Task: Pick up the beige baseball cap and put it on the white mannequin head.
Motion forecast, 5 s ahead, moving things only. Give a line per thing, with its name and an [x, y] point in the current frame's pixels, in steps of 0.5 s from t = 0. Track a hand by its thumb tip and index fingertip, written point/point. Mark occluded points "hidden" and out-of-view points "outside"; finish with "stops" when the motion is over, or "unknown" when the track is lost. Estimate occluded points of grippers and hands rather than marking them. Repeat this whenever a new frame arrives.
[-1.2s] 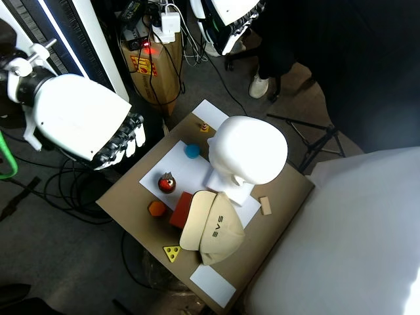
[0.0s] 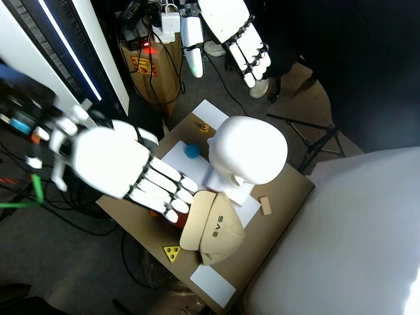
beige baseball cap: [213, 227] [213, 227] [213, 227] [213, 227] [213, 227] [213, 230] [213, 233] [216, 237] [237, 241] [280, 234] [283, 211]
left robot hand: [156, 142]/[196, 189] [175, 186]/[208, 208] [188, 215]/[217, 220] [194, 220]/[221, 223] [197, 220]/[220, 218] [203, 222]/[223, 221] [209, 224]/[226, 224] [217, 224]/[233, 226] [240, 215]/[256, 221] [279, 197]/[297, 201] [274, 171]/[291, 172]
right robot hand: [198, 75]/[251, 85] [209, 78]/[258, 86] [216, 81]/[262, 87] [217, 83]/[262, 88] [217, 83]/[261, 88] [213, 84]/[257, 90] [210, 86]/[253, 92] [206, 87]/[248, 93] [202, 87]/[243, 92] [200, 88]/[241, 92] [208, 86]/[249, 90]

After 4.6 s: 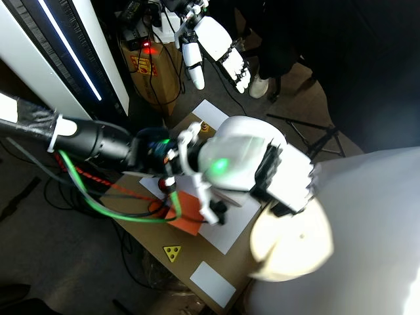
beige baseball cap: [289, 233] [281, 206] [274, 179] [266, 152] [256, 142] [253, 143] [248, 145] [240, 146] [235, 145] stops
left robot hand: [287, 194]/[305, 197] [270, 166]/[288, 166] [254, 138]/[270, 136] [238, 110]/[253, 105] [225, 114]/[237, 106] [221, 117]/[234, 109] [215, 119]/[230, 111] [205, 119]/[222, 111] [197, 119]/[215, 116] [185, 111]/[208, 111] [163, 99]/[204, 122]
right robot hand: [200, 88]/[241, 92] [210, 85]/[252, 90] [221, 83]/[262, 88] [231, 80]/[273, 86] [227, 85]/[267, 89] [229, 87]/[271, 91] [232, 89]/[275, 92] [236, 88]/[281, 89] [238, 86]/[284, 87] [238, 88]/[287, 91] [240, 87]/[291, 89]

